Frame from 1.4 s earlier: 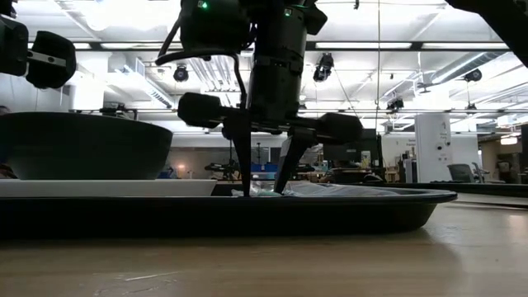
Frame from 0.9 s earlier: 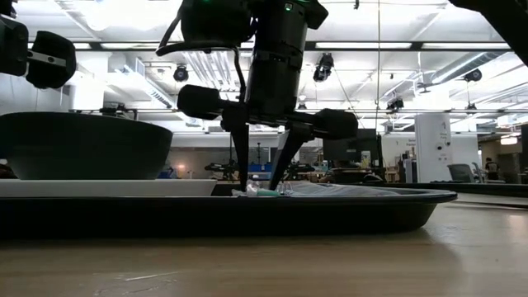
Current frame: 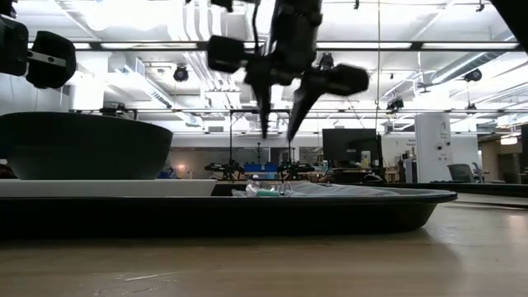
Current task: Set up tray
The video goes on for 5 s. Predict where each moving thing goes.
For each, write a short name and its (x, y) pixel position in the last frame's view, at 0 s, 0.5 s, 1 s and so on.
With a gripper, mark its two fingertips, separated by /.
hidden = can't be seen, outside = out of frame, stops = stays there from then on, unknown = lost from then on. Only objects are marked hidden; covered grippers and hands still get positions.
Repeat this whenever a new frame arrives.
robot's right gripper: (250, 163)/(267, 167) (295, 132)/(310, 135) (345, 157)/(361, 160) (420, 185)/(429, 188) (522, 216)/(523, 217) outside outside outside outside outside outside

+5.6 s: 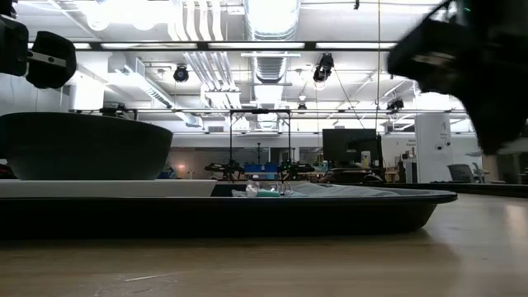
pale chopsticks: (518, 148) (414, 140) (350, 161) (326, 182) (326, 191) (324, 192) (319, 194) (316, 194) stops
robot's right gripper: (445, 205)/(446, 206) (366, 182)/(367, 182) (303, 194)/(303, 195) (291, 207)/(291, 207) (298, 218)/(299, 218) (295, 219)/(296, 219) (292, 227)/(298, 228) (283, 220)/(294, 222) (268, 197)/(276, 199) (244, 170)/(253, 173) (201, 124)/(209, 126)

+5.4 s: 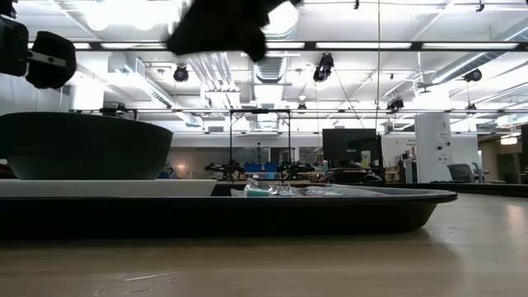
robot's right gripper: (164, 74)/(168, 77) (261, 70)/(261, 75) (334, 78)/(331, 80) (360, 80)/(358, 81) (369, 91)/(366, 92) (368, 96)/(365, 97) (364, 125)/(363, 124) (374, 145)/(373, 144) (374, 158)/(372, 155) (371, 148)/(369, 147) (371, 148)/(369, 146)

